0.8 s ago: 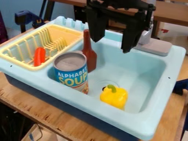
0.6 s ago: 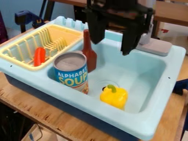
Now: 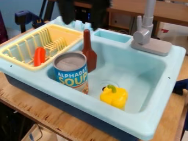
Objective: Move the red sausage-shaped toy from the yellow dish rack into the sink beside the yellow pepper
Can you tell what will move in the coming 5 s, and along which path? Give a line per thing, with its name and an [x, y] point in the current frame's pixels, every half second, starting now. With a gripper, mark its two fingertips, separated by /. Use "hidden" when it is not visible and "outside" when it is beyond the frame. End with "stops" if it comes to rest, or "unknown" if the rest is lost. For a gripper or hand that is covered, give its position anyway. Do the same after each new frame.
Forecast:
red sausage toy: [39, 58] [39, 58] [39, 58] [39, 58] [39, 58] [39, 58] [42, 58] [43, 57] [43, 38] [50, 21] [73, 18]
black robot gripper: [67, 24]/[95, 30] [47, 30]/[72, 35] [33, 35]/[57, 40] [27, 39]/[50, 43] [27, 47]/[49, 50] [25, 55]/[47, 58] [31, 63]/[50, 64] [34, 65]/[51, 66] [35, 43]/[52, 45] [40, 22]/[60, 25] [63, 19]/[85, 21]

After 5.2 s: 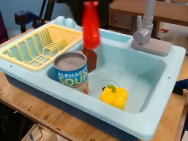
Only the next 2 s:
red sausage toy: [91, 24] [111, 39] [120, 55] [122, 68] [124, 80]
black robot gripper: [80, 26]/[103, 27] [99, 44]/[121, 41] [109, 60]/[129, 57] [110, 71]/[129, 68] [112, 81]/[129, 79]

